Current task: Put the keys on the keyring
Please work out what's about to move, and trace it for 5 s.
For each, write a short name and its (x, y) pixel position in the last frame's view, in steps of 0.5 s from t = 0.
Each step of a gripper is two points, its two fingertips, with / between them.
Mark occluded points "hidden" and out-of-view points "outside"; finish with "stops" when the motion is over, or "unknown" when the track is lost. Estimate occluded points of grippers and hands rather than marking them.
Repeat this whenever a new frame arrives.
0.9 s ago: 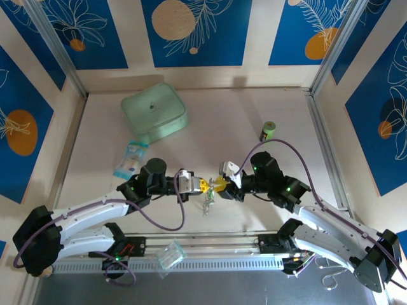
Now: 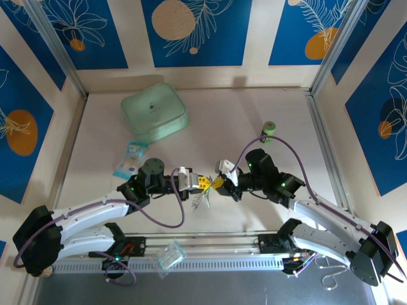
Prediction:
large metal keyring with small rings: (202, 194) (207, 196) (205, 195) (206, 196) stops
robot's right gripper: (213, 186)/(214, 184) (214, 184)/(215, 179) (213, 183)/(213, 183) (213, 185)/(213, 185) (212, 189)/(213, 182) (210, 186)/(211, 182) (211, 186)/(211, 185) (210, 188)/(210, 187) (215, 190)/(217, 182) (214, 189)/(215, 182) (211, 195)/(213, 186)

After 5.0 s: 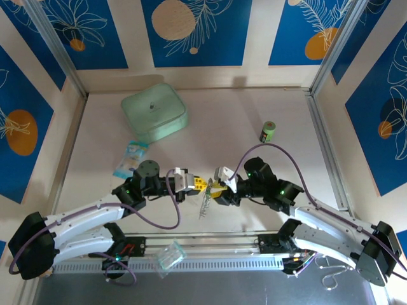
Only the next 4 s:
large metal keyring with small rings: (206, 199) (203, 193) (203, 190) (208, 191) (201, 187) (165, 184) (187, 183) (195, 187) (195, 187)
key with green tag: (209, 193) (207, 189) (206, 186) (210, 183) (202, 177) (181, 175) (209, 175) (223, 180) (224, 181)
robot's left gripper: (206, 185)/(206, 185) (206, 181)/(206, 181) (205, 179)/(205, 179) (203, 177)/(203, 177) (170, 146)/(188, 162) (125, 142)/(152, 145) (128, 144)/(154, 147) (113, 144)/(140, 144) (111, 149)/(135, 148)
robot's right gripper: (211, 195)/(213, 187) (205, 193)/(207, 185) (208, 181)/(208, 181) (214, 177)/(214, 176) (201, 168)/(202, 167) (174, 169)/(174, 168) (210, 172)/(210, 172) (234, 172)/(238, 164) (268, 155)/(277, 155)

